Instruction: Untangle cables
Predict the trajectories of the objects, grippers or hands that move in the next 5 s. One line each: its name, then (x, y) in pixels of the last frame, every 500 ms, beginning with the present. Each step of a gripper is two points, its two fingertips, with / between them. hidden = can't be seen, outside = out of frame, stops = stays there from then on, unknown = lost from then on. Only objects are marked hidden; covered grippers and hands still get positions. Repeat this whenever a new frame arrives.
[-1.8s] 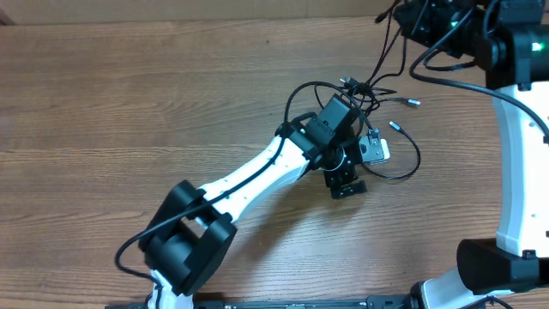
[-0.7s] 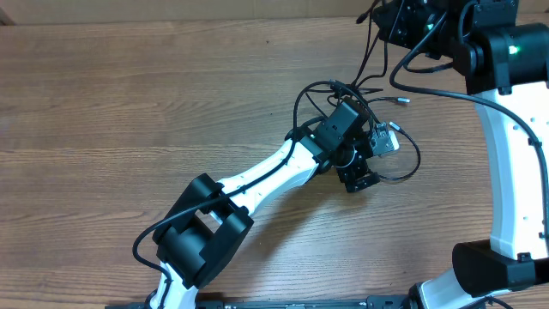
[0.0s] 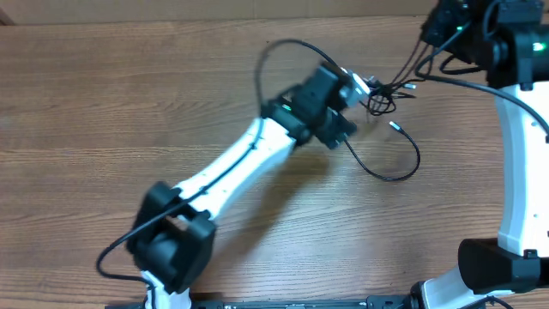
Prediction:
tangled black cables: (388, 110) (384, 113) (381, 115) (381, 119) (384, 122) (379, 122) (379, 122) (385, 121) (382, 125) (402, 149) (407, 155)
robot's left gripper: (312, 89)/(342, 120) (280, 66)/(313, 90) (299, 69)/(327, 93) (319, 79)/(345, 107) (354, 85)/(376, 125) (369, 101)/(389, 142) (359, 89)/(382, 128) (292, 65)/(326, 90) (281, 71)/(316, 95) stops
robot's right gripper: (438, 26)/(438, 26) (427, 40)/(427, 40) (399, 48)/(399, 48) (410, 46)/(410, 46) (407, 42)/(407, 42) (402, 44)/(402, 44) (413, 42)/(414, 42) (436, 57)/(436, 57) (394, 58)/(417, 66) (405, 53)/(452, 68) (448, 68)/(495, 94)

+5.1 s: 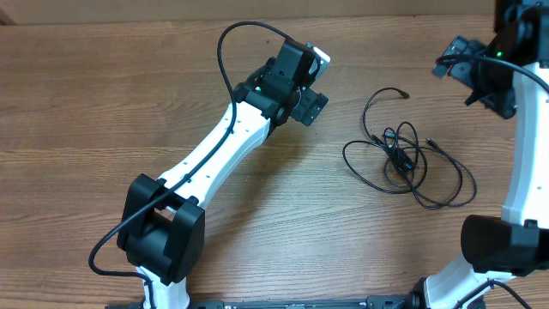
robot's right gripper: (439, 78)/(486, 104) (404, 137)/(445, 156) (414, 173)/(456, 200) (399, 182)/(431, 215) (388, 179)/(408, 212) (405, 181)/(420, 215) (405, 182)/(415, 214) (399, 185)/(406, 213) (402, 185)/(409, 214) (400, 188)/(407, 213) (401, 198)/(401, 199)

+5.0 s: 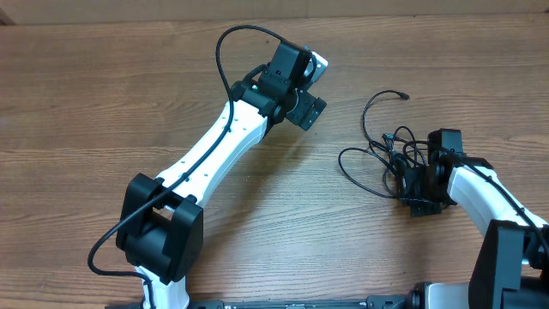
tangled black cables: (399, 158) (395, 145) (384, 133) (374, 128) (382, 130) (382, 130) (382, 130) (382, 130) (382, 130) (381, 129) (380, 125)
robot's right gripper: (401, 198)/(401, 199) (397, 184)/(397, 184) (393, 151)/(393, 151) (385, 121)/(385, 121) (413, 66)/(413, 66) (419, 70)/(429, 78) (424, 121)/(453, 147) (405, 163)/(429, 199) (394, 153)/(402, 188) (387, 147)/(391, 176) (383, 143)/(387, 171)

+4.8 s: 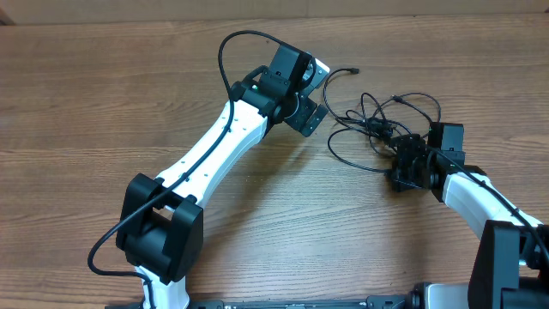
tangled black cables: (381, 126) (380, 124) (379, 124) (376, 117) (374, 113) stops
robot's right gripper: (385, 144)/(388, 172) (386, 127)/(391, 156) (396, 141)/(402, 170) (392, 128)/(397, 155) (388, 131)/(391, 150) (390, 139)/(391, 147) (392, 138)/(393, 143) (390, 140)/(391, 145) (390, 142)/(390, 142) (389, 136)/(389, 136) (396, 108)/(396, 108)

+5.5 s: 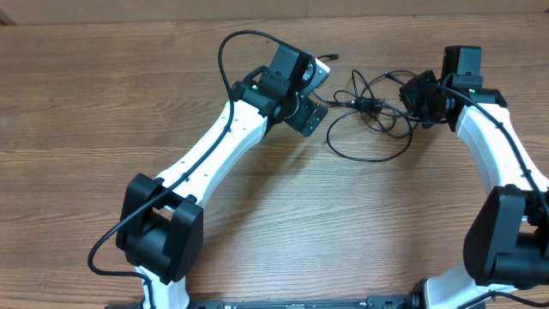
tangled black cables: (371, 110) (371, 110) (371, 110) (371, 110) (371, 110) (371, 110) (370, 109) (369, 108) (369, 106) (386, 101) (404, 99)
robot's right gripper: (402, 99)/(402, 99) (399, 103)/(413, 113) (391, 111)/(423, 122) (394, 114)/(411, 120) (386, 126)/(396, 130) (386, 120)/(398, 123) (387, 122)/(397, 125) (393, 124)/(393, 124) (399, 103)/(399, 103) (413, 68)/(413, 68) (427, 27)/(427, 27)

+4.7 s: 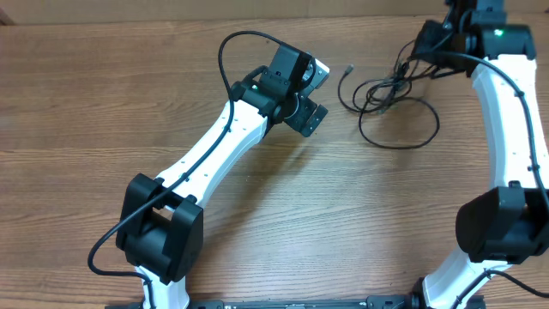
tangled black cables: (393, 95) (408, 100) (408, 100) (408, 100) (408, 100) (408, 101) (405, 103) (405, 103) (405, 102) (404, 99) (401, 91)
robot's left gripper: (284, 92)/(317, 116) (297, 92)/(329, 116) (298, 94)/(330, 118) (297, 95)/(329, 119) (297, 96)/(329, 119) (297, 96)/(329, 119) (295, 98)/(327, 121) (294, 98)/(326, 121) (294, 98)/(326, 121) (294, 98)/(326, 121) (300, 104)/(331, 127)
robot's right gripper: (422, 45)/(422, 45) (429, 24)/(429, 24) (424, 58)/(460, 73) (405, 97)/(424, 115) (403, 112)/(410, 120) (403, 113)/(409, 119) (398, 110)/(410, 124) (398, 111)/(408, 122) (400, 123)/(402, 125) (403, 108)/(403, 108) (421, 67)/(421, 67)

